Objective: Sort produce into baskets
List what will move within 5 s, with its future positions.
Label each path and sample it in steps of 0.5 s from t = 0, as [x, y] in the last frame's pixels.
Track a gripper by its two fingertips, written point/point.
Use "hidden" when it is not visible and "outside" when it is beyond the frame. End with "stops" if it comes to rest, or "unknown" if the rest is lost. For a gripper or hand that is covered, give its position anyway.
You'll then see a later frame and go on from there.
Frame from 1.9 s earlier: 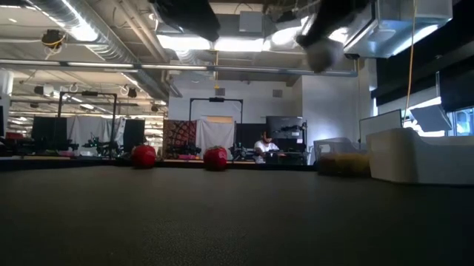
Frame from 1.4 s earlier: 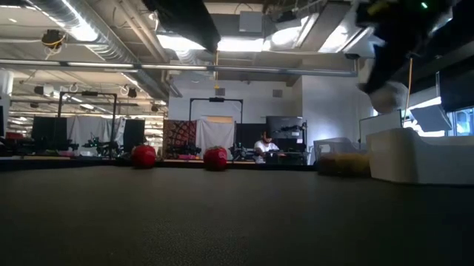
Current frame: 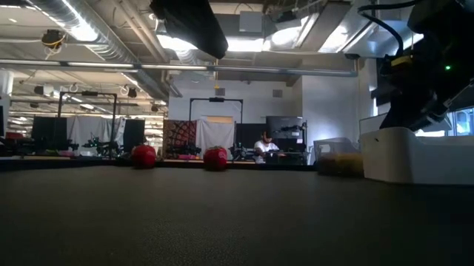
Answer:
red tomato: [144, 157] [144, 157] [144, 157] [144, 157] [144, 157] [144, 157] [144, 157] [144, 157] [144, 157] [141, 156] [129, 156]
left gripper: [221, 58]/[227, 47] [230, 58]/[244, 43] [194, 68]/[207, 63] [167, 81]/[181, 84] [157, 89]/[173, 95] [152, 94]/[168, 100] [152, 103]/[168, 108] [152, 112]/[168, 116] [150, 124]/[166, 126] [139, 144]/[155, 145] [130, 154]/[149, 156]
right gripper: [376, 137]/[390, 140] [356, 83]/[360, 92] [320, 54]/[324, 66] [297, 68]/[302, 79] [295, 72]/[300, 85] stops

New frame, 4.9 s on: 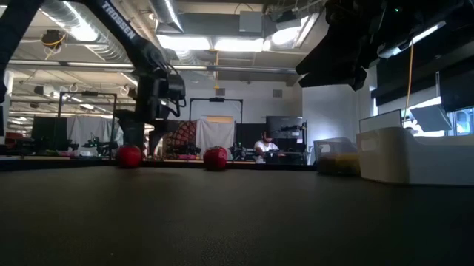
red tomato: [129, 156] [129, 156] [127, 156] [127, 156] [135, 151] [167, 129] [199, 106] [232, 107] [266, 125] [259, 147] [257, 158]
left gripper: [130, 154]/[151, 156] [127, 153]/[140, 154] [116, 151]/[139, 158] [117, 153]/[139, 161] [125, 151]/[145, 157] [159, 129]/[176, 132] [192, 106]/[207, 106] [226, 109]/[239, 108] [261, 127]/[271, 129] [254, 147]/[265, 151] [254, 152]/[264, 155]
right gripper: [295, 71]/[299, 84] [295, 71]/[299, 84] [295, 71]/[299, 84] [295, 71]/[299, 84] [299, 71]/[302, 84] [314, 69]/[315, 83] [330, 67]/[328, 82] [335, 70]/[333, 84] [333, 76]/[333, 88] [332, 94]/[333, 104] [330, 100]/[333, 112]

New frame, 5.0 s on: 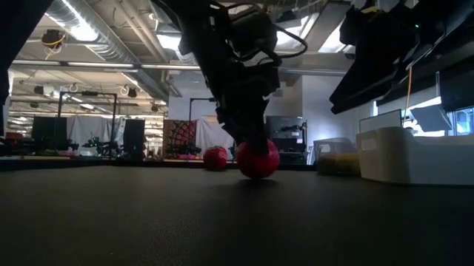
red tomato: [257, 158] [256, 159] [256, 159] [256, 159] [256, 159] [256, 159] [259, 159] [262, 159] [308, 114] [355, 69] hidden
left gripper: [254, 152]/[264, 155] [235, 128]/[241, 124] [187, 136]/[193, 134] [161, 138]/[167, 133] [166, 137]/[173, 129] [170, 136]/[176, 127] stops
right gripper: [330, 100]/[333, 112] [321, 85]/[322, 100] [302, 75]/[305, 92] [287, 69]/[294, 91] [273, 67]/[281, 93] [241, 104]/[254, 117] [244, 146]/[267, 146] [253, 163]/[270, 155] [300, 114]/[317, 111] [348, 65]/[363, 66] outside

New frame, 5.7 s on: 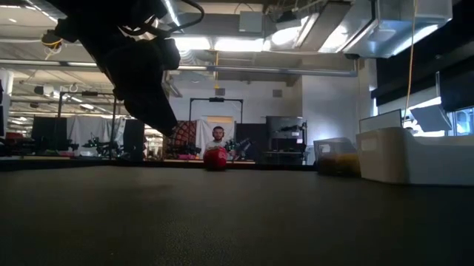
red tomato: [216, 158] [216, 158] [216, 158] [216, 158] [216, 158] [216, 158] [216, 158] [216, 158] [216, 158] [218, 159] [225, 154]
left gripper: [170, 137]/[177, 126] [170, 137]/[177, 126] [170, 137]/[177, 126] [169, 137]/[177, 126] [176, 131]/[189, 119] [190, 123]/[208, 112] [192, 127]/[212, 121] [198, 137]/[217, 134] [207, 149]/[222, 149] [211, 153]/[225, 153] [217, 150]/[231, 146]
right gripper: outside outside outside outside outside [379, 30]/[387, 41] [340, 56]/[359, 61] [313, 76]/[340, 76] [307, 83]/[336, 83] [308, 88]/[336, 87] [312, 94]/[337, 94]

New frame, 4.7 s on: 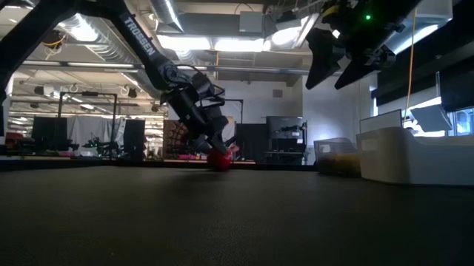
red tomato: [219, 159] [228, 150] [249, 146] [276, 153] [280, 157] [275, 142] [285, 132] [303, 104] [325, 130] [318, 155] [310, 158]
left gripper: [213, 154]/[226, 154] [220, 148]/[234, 141] [238, 145]/[254, 133] [263, 150]/[282, 136] [266, 153]/[287, 140] [262, 143]/[283, 126] [273, 136]/[292, 114] [291, 115]/[310, 84] [306, 104]/[321, 66] [283, 132]/[296, 100] [258, 155]/[266, 141]
right gripper: [308, 89]/[336, 89] [314, 97]/[338, 97] [323, 96]/[340, 98] [336, 84]/[344, 90] [339, 78]/[344, 85] [326, 72]/[331, 80] [320, 86]/[324, 89] [322, 89]/[312, 83] [320, 96]/[301, 82] [320, 109]/[307, 98] [318, 121]/[309, 114]

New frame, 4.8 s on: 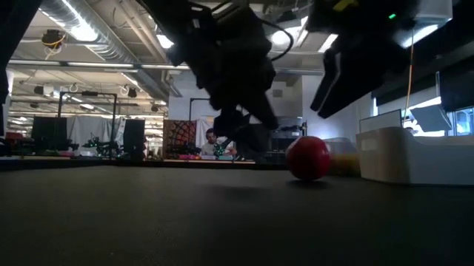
red tomato: [308, 158] [312, 158] [313, 158] [314, 159] [315, 159] [316, 159] [318, 160] [317, 160] hidden hidden hidden
left gripper: [264, 151]/[277, 127] [249, 161]/[249, 161] [240, 166]/[233, 181] stops
right gripper: [321, 117]/[313, 109] [312, 127]/[305, 122] [308, 134]/[299, 130] [311, 139]/[301, 132] [310, 137]/[301, 132] [310, 140]/[306, 136] [311, 146]/[313, 142] [315, 176]/[317, 164] outside outside outside

